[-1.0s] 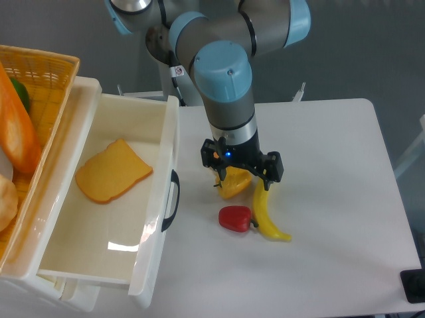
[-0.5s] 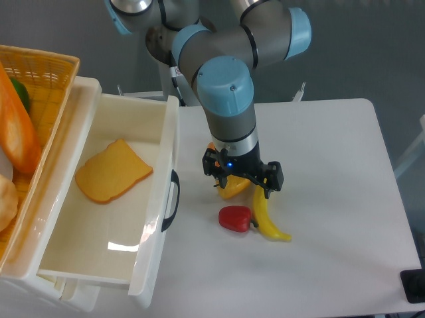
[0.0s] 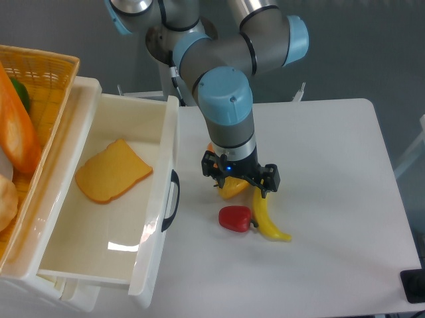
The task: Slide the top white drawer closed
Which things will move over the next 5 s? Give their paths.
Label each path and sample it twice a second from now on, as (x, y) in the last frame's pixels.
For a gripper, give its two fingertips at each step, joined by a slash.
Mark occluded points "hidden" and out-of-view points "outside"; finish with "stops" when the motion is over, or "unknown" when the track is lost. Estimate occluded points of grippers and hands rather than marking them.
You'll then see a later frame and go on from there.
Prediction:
top white drawer with black handle: (110, 197) (110, 197) (110, 197) (110, 197) (110, 197) (110, 197) (108, 197) (101, 197) (88, 196) (72, 194) (59, 193)
slice of toast: (113, 171) (113, 171) (113, 171) (113, 171) (113, 171) (113, 171) (111, 171) (105, 171) (92, 170) (76, 168) (64, 166)
gripper: (263, 194)/(224, 184) (260, 200)/(222, 191) (256, 206)/(217, 200) (247, 211)/(208, 208) (239, 214)/(200, 210) (236, 214)/(198, 210) (229, 216)/(191, 211) (224, 216)/(185, 211) (213, 217)/(173, 210) (193, 217)/(154, 208) (181, 219)/(142, 208)

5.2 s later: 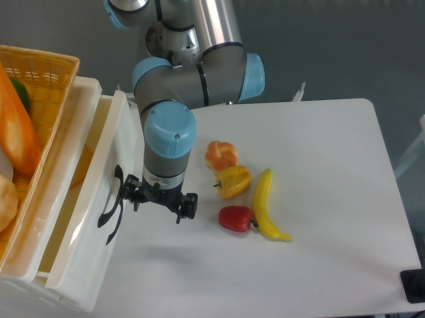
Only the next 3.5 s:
top white drawer with black handle: (54, 192) (49, 191) (43, 190) (41, 189) stops
gripper: (176, 219)/(138, 208) (172, 219)/(133, 207) (164, 219)/(126, 206) (162, 219)/(124, 206) (162, 219)/(123, 206) (161, 219)/(122, 206) (166, 220)/(127, 207) (223, 214)/(184, 199)

